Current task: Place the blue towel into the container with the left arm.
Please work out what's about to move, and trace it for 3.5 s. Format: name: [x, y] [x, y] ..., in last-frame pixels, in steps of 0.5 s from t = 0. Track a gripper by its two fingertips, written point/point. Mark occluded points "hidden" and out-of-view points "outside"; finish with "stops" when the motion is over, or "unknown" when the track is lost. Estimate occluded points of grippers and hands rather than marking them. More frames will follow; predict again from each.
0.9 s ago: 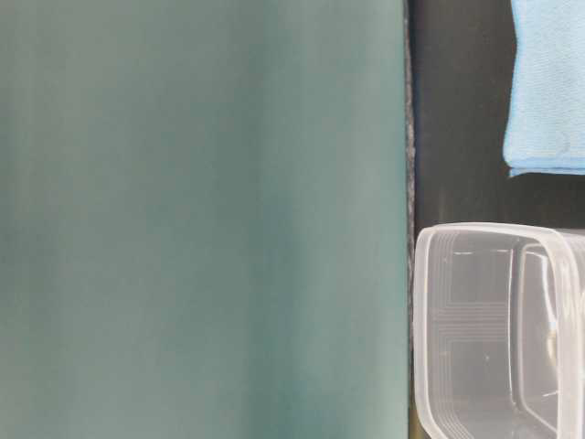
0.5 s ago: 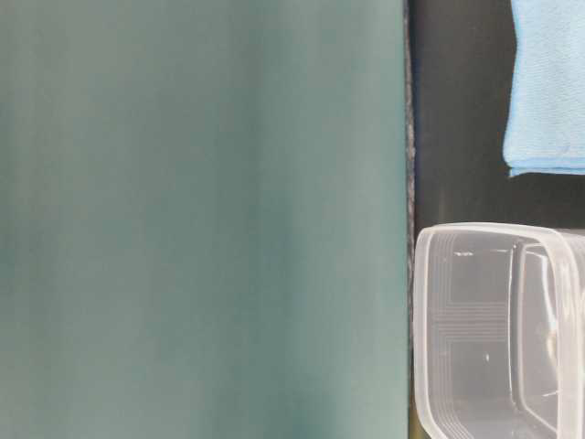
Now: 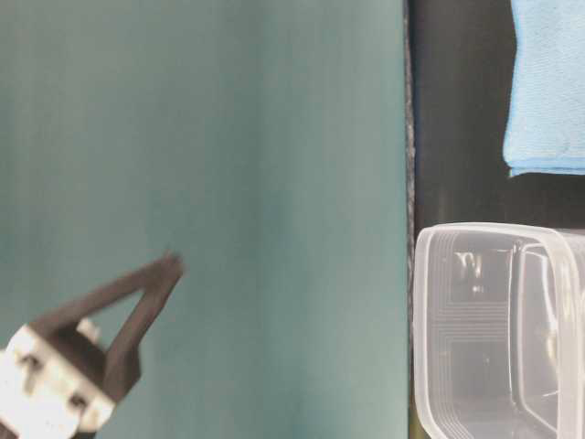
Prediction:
folded blue towel: [553, 80] [553, 80] [553, 80] [554, 80] [500, 94] [277, 196] [371, 342] [427, 352]
black robot gripper: [175, 257]/[181, 264] [377, 124]/[381, 133] [547, 17]/[550, 34] [582, 20]/[583, 57] [506, 63]/[508, 72] [245, 203]/[247, 212] [343, 343]/[346, 355] [398, 354]/[402, 367]

